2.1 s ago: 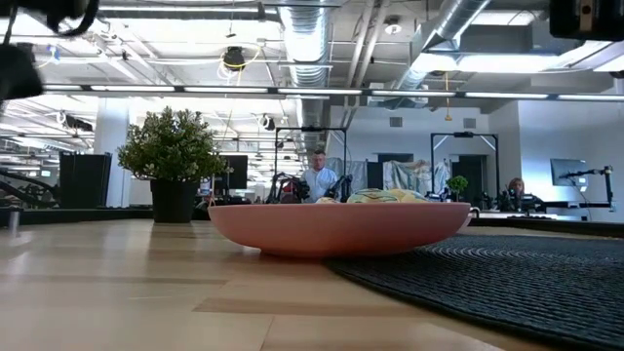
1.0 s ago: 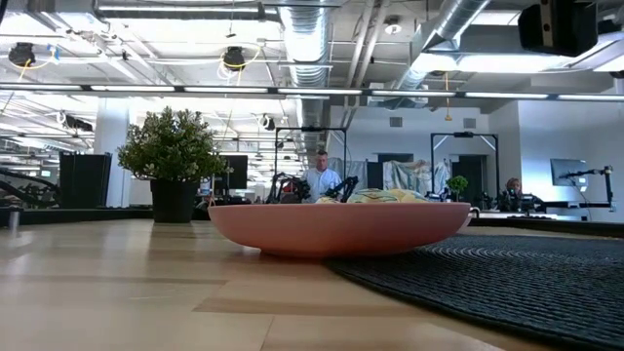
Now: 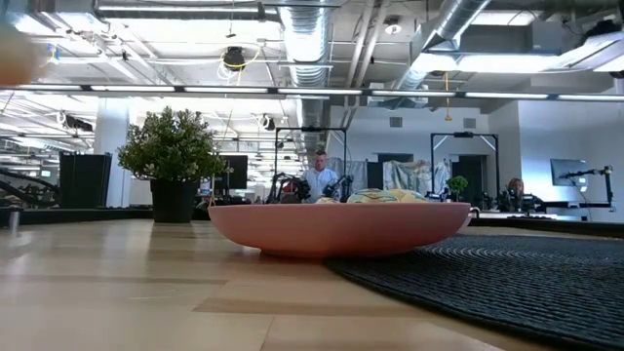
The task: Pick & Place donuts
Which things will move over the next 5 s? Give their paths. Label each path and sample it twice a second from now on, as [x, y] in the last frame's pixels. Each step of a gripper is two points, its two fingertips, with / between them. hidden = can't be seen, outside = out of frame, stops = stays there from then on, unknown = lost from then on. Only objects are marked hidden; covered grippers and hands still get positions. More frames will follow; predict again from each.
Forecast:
blue frosted donut: [8, 56] [321, 7] [363, 98] [391, 152] [402, 176] [397, 183] stops
robot's left gripper: outside [298, 24]/[310, 8] [344, 101]/[352, 94] [379, 149]/[387, 145] [380, 172]/[393, 168] [374, 167]/[396, 160] [372, 116]/[382, 112] [403, 63]/[403, 63] [420, 51]/[420, 51] [368, 129]/[368, 129] [265, 117]/[265, 117]
robot's right gripper: outside outside [545, 42]/[545, 42] [513, 67]/[513, 67] [520, 68]/[520, 68] [526, 68]/[526, 68] [526, 70]/[526, 70] [520, 74]/[520, 74] [511, 61]/[511, 61] [493, 60]/[493, 60] [474, 72]/[474, 72]

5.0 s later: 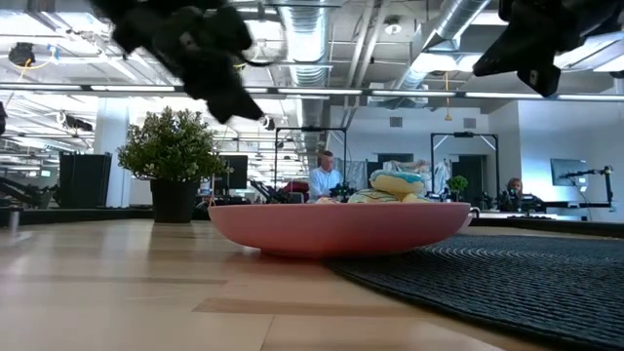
robot's left gripper: [265, 117]/[265, 117] [197, 85]/[197, 85] [156, 53]/[156, 53] [153, 58]/[153, 58] [142, 65]/[142, 65] [156, 84]/[156, 84] stops
robot's right gripper: [474, 72]/[474, 72] [454, 69]/[454, 69] [450, 66]/[450, 66] [450, 66]/[450, 66] [450, 65]/[450, 65] [451, 67]/[451, 67] [457, 80]/[457, 80] [458, 131]/[458, 131] [456, 128]/[456, 128] [490, 59]/[490, 59] [499, 78]/[499, 78]

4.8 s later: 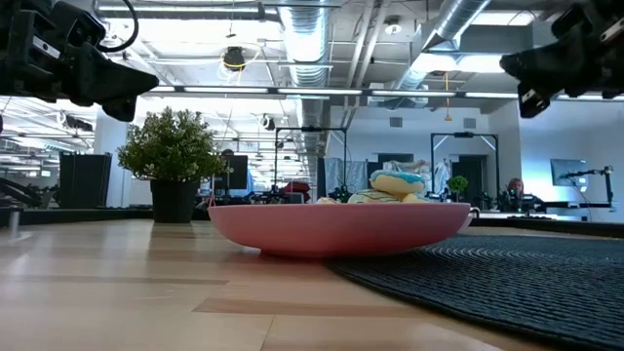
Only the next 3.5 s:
robot's right gripper: [501, 61]/[501, 61] [498, 81]/[498, 81] stops

